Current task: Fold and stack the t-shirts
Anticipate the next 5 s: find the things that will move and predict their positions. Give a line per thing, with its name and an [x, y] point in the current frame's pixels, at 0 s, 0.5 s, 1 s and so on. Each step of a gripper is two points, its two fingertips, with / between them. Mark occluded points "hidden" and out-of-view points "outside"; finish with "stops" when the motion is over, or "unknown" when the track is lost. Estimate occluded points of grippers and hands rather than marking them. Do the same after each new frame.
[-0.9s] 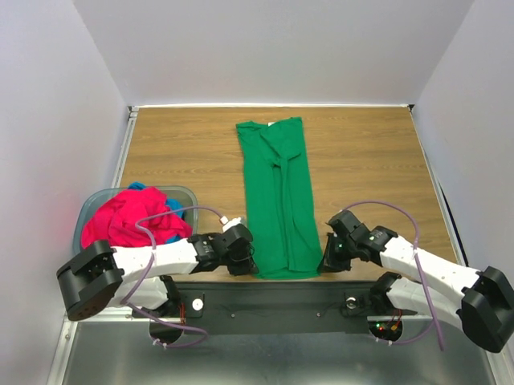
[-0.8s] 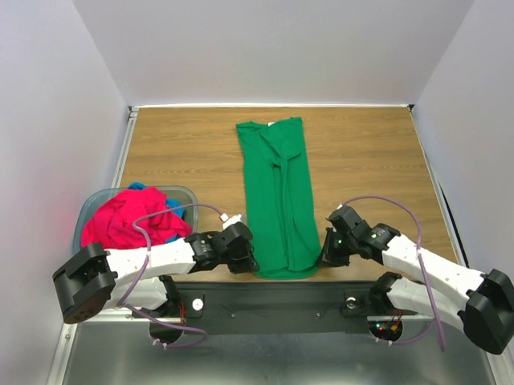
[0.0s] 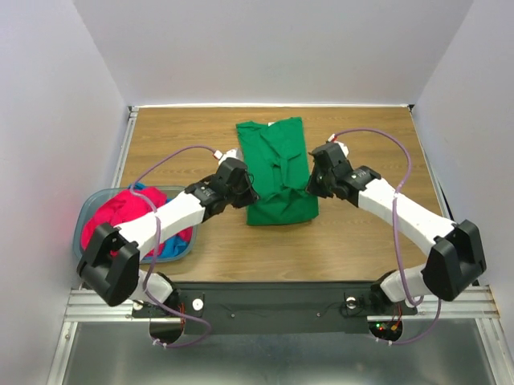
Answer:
green t-shirt: [278, 172] [277, 169] [275, 167] [275, 167] [275, 167] [275, 167] [283, 188] [282, 189] [279, 179] [276, 174] [275, 172]
robot's left gripper: [258, 197]/[258, 197] [253, 178]/[253, 178] [243, 177]/[260, 171] [236, 188]/[259, 180] [245, 215]/[259, 210] [257, 213]/[257, 213] [272, 238]/[273, 238] [267, 208]/[267, 208] [247, 171]/[247, 171] [233, 160]/[254, 150] [226, 169]/[248, 159]
robot's right gripper: [308, 188]/[308, 188] [308, 168]/[308, 168] [301, 162]/[307, 164] [299, 171]/[322, 177] [304, 208]/[319, 213] [308, 209]/[309, 209] [325, 230]/[325, 230] [322, 191]/[322, 191] [306, 152]/[306, 152] [294, 143]/[307, 146] [296, 160]/[318, 162]

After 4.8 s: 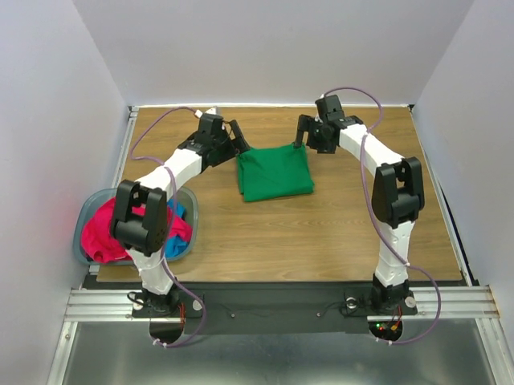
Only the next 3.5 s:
green t-shirt: [275, 172] [275, 172] [285, 167] [357, 143] [376, 134] stops
robot's left gripper: [228, 159]/[249, 148] [221, 207]/[243, 198] [215, 205]/[237, 194] [212, 204]/[235, 193] [216, 200]/[239, 190] [214, 191]/[237, 180] [192, 197]/[216, 185] [180, 206]/[204, 192]
robot's right gripper: [293, 147]/[315, 152] [298, 167]/[315, 168] [314, 162]/[314, 162] [387, 142]/[387, 142] [402, 129]/[403, 129] [399, 115]/[422, 123] [386, 163]/[408, 178] [377, 188]/[398, 203]

